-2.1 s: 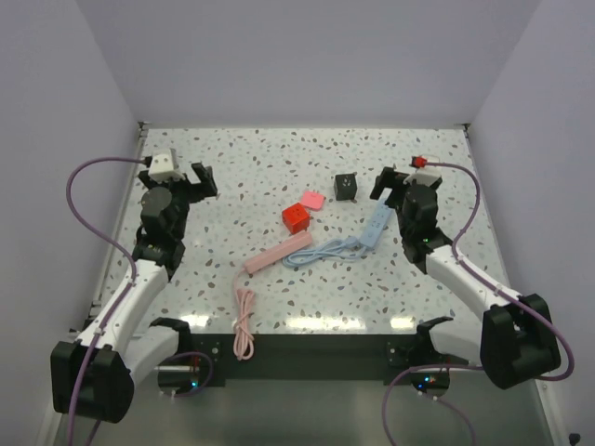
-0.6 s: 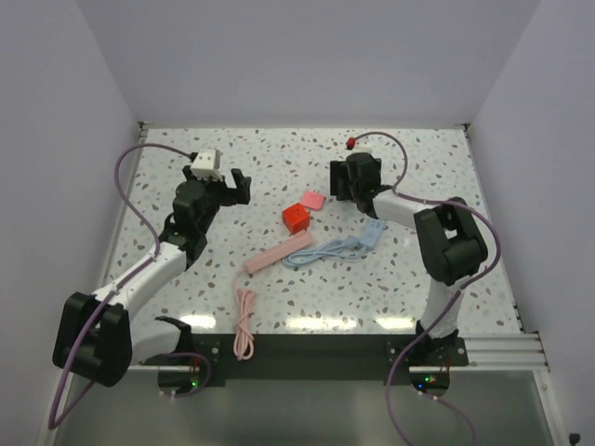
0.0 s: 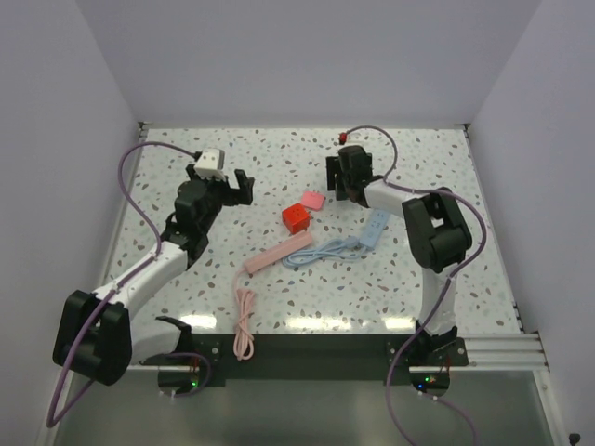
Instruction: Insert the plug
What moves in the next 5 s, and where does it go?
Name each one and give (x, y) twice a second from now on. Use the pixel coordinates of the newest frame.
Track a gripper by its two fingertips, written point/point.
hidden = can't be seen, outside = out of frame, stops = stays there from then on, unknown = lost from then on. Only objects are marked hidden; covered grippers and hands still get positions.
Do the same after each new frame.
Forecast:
black cube plug adapter: (344, 187) (339, 187) (314, 163) (306, 168) (304, 174) (303, 179) (303, 180) (303, 175) (296, 161) (298, 155) (301, 159)
robot's left gripper: (221, 174)/(252, 178) (229, 172)/(260, 179) (255, 170)/(278, 191) (274, 175)/(285, 201) (290, 184)/(296, 201) (304, 184)/(308, 198) (310, 182)/(312, 194) (314, 181)/(315, 192) (295, 169)/(300, 180) (293, 149)/(304, 166) (293, 159)/(304, 176)
robot's right gripper: (334, 180)/(358, 177) (329, 177)/(348, 175) (307, 148)/(322, 143) (303, 158)/(307, 150) (303, 166)/(303, 154) (303, 171)/(303, 160) (303, 172)/(303, 161) (303, 173)/(308, 158) (333, 165)/(354, 156) (368, 190)/(397, 199) (369, 208)/(396, 219)

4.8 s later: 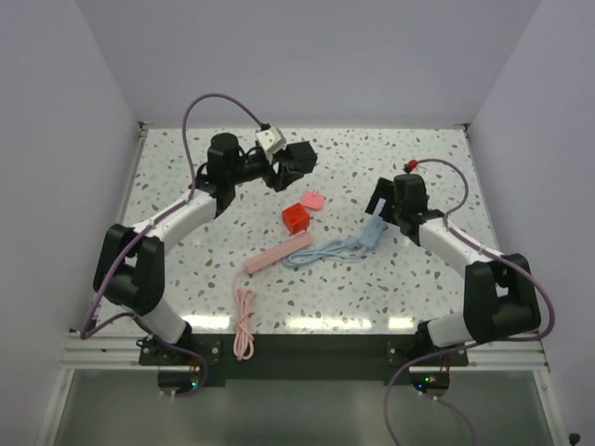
black cube plug adapter: (300, 157) (302, 161) (302, 163) (311, 166) (317, 160) (320, 182) (325, 187) (325, 189) stops
blue power strip: (377, 222) (372, 221) (353, 215) (345, 215) stops
robot's left gripper: (293, 156)/(303, 173) (293, 159)/(304, 176) (290, 161)/(302, 178) (298, 166)/(311, 183) (306, 147)/(316, 165) (311, 176)/(319, 194) (315, 180)/(322, 197) (316, 182)/(322, 199) stops
robot's right gripper: (370, 205)/(398, 215) (356, 205)/(381, 214) (337, 204)/(355, 207) (329, 207)/(356, 208) (357, 181)/(386, 186) (350, 184)/(376, 188) (350, 201)/(374, 205) (344, 202)/(369, 204) stops

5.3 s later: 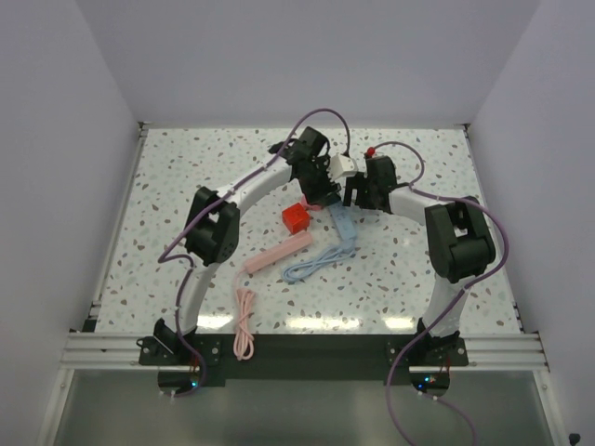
robot's right gripper: (343, 201)/(368, 203) (343, 201)/(368, 203) (343, 201)/(368, 203) (342, 201)/(367, 203) (342, 200)/(367, 202) (342, 198)/(367, 200) (348, 202)/(374, 206) (345, 189)/(369, 196) (339, 183)/(359, 191) stops

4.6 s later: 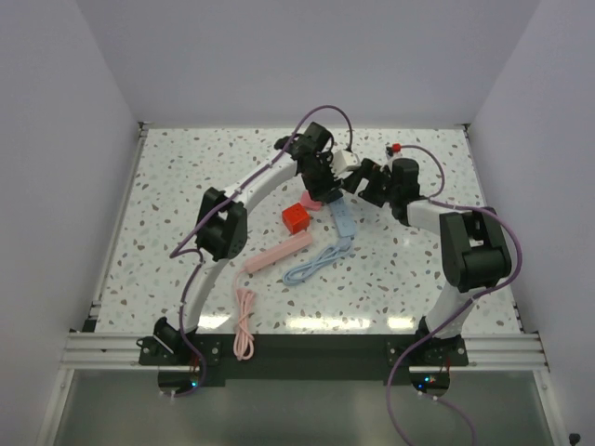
black cube plug adapter: (330, 190) (330, 190) (330, 190) (331, 185) (331, 184) (331, 184) (331, 183) (332, 182) (335, 181) (340, 179) (340, 178)
robot's left gripper: (319, 184)/(326, 200) (320, 184)/(326, 200) (320, 183)/(326, 200) (321, 181)/(327, 198) (322, 179)/(328, 195) (321, 178)/(328, 195) (320, 177)/(327, 195) (321, 168)/(332, 193) (316, 165)/(328, 191) (310, 148)/(329, 170) (311, 143)/(333, 162)
robot's right gripper: (338, 183)/(357, 193) (342, 184)/(360, 194) (340, 183)/(357, 192) (336, 185)/(353, 193) (334, 189)/(353, 197) (334, 184)/(351, 193) (333, 178)/(350, 187) (334, 176)/(353, 184) (338, 174)/(357, 183) (350, 172)/(371, 183) (345, 172)/(367, 180)

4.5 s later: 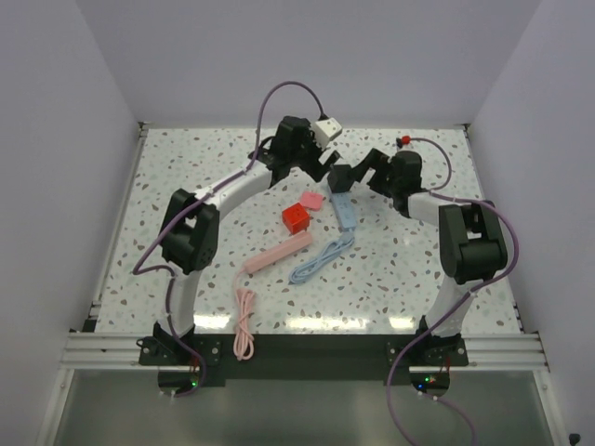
robot's left gripper: (310, 147)/(330, 168) (311, 143)/(333, 162) (308, 162)/(329, 180) (305, 160)/(329, 175) (302, 151)/(329, 163) (306, 159)/(332, 171) (312, 162)/(336, 175) (313, 162)/(337, 175) (302, 155)/(328, 169) (262, 170)/(290, 181) (239, 189)/(270, 195)
robot's right gripper: (350, 172)/(371, 183) (345, 172)/(367, 180) (343, 170)/(367, 177) (342, 170)/(367, 177) (339, 171)/(364, 177) (332, 177)/(358, 183) (339, 176)/(364, 183) (340, 176)/(365, 183) (340, 181)/(367, 186) (323, 203)/(352, 200) (294, 222)/(320, 212)

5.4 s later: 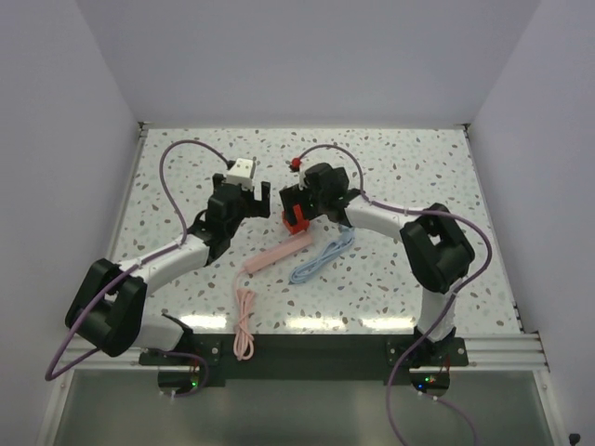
red cube plug adapter: (296, 217) (294, 217) (282, 186) (279, 186) (278, 189) (280, 194) (290, 206) (292, 211) (291, 208) (290, 206) (285, 200)
robot's left gripper: (237, 189)/(268, 194) (236, 189)/(267, 194) (244, 178)/(274, 194) (258, 182)/(283, 205) (265, 178)/(290, 203) (283, 180)/(297, 198) (296, 200)/(301, 220) (301, 205)/(300, 229) (299, 199)/(300, 222) (297, 200)/(300, 223) (291, 191)/(296, 215)
robot's right gripper: (285, 216)/(310, 204) (287, 221)/(307, 211) (272, 182)/(294, 174) (274, 188)/(293, 182) (273, 193)/(289, 187) (277, 192)/(295, 187) (340, 150)/(366, 149) (342, 196)/(367, 201) (333, 202)/(357, 207) (317, 207)/(340, 209) (324, 164)/(342, 162)

